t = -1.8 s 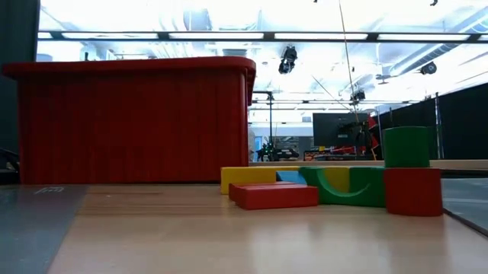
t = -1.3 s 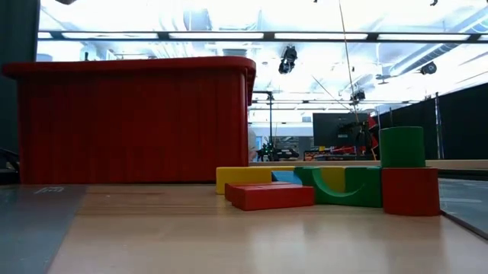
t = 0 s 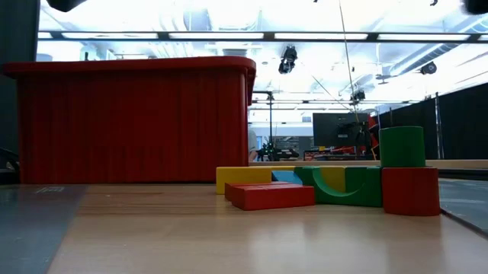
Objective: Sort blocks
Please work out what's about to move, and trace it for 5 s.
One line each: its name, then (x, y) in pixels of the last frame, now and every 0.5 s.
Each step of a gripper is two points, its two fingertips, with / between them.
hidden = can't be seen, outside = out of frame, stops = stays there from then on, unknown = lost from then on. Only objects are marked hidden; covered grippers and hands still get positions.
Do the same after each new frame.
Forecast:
gray plastic lid: (473, 200) (474, 194) (473, 197) (457, 205) (422, 212) (382, 217) (349, 221) (344, 221) (347, 221) (356, 222) (373, 223)
red rectangular block: (273, 197) (273, 197) (273, 197) (258, 198) (242, 199) (227, 199) (205, 199) (197, 199) stops
red rectangular block: (260, 192) (260, 192) (260, 192) (226, 193) (204, 194) (184, 194) (160, 195) (152, 196) stops
red half-round block: (410, 192) (410, 192) (410, 192) (377, 192) (334, 191) (288, 189) (248, 188) (241, 187) stops
tall green cylinder: (403, 167) (403, 167) (403, 167) (364, 167) (331, 167) (299, 167) (268, 167) (262, 167) stops
green arch block: (339, 187) (339, 187) (339, 187) (300, 187) (268, 185) (238, 184) (209, 183) (202, 183) stops
yellow rectangular block: (245, 180) (245, 180) (245, 180) (209, 182) (189, 182) (173, 182) (156, 183) (151, 183) stops
yellow rectangular block: (330, 180) (330, 180) (330, 180) (297, 180) (266, 179) (237, 179) (210, 179) (204, 179) stops
blue triangular block: (287, 181) (287, 181) (287, 181) (254, 181) (238, 182) (226, 182) (211, 182) (205, 182) stops
black robot gripper: outside outside outside outside outside outside (319, 202)/(328, 204) (404, 151)/(412, 153) (437, 197)/(445, 198) (451, 201)/(461, 202) outside

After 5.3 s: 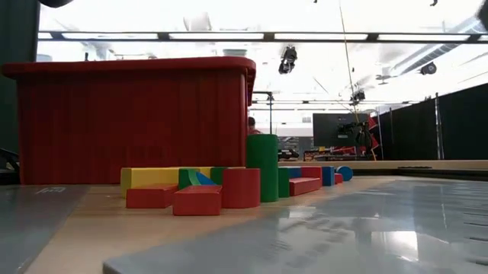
gray plastic lid: (377, 225) (381, 225) (381, 225) (381, 225) (412, 228) stops

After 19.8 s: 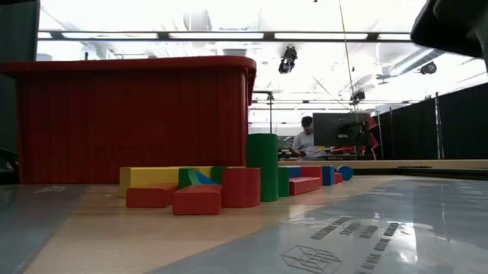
gray plastic lid: (392, 228) (409, 226) (445, 218) (461, 209) (461, 209) (461, 208) (461, 208) (461, 207) (460, 203) (459, 199) (458, 194)

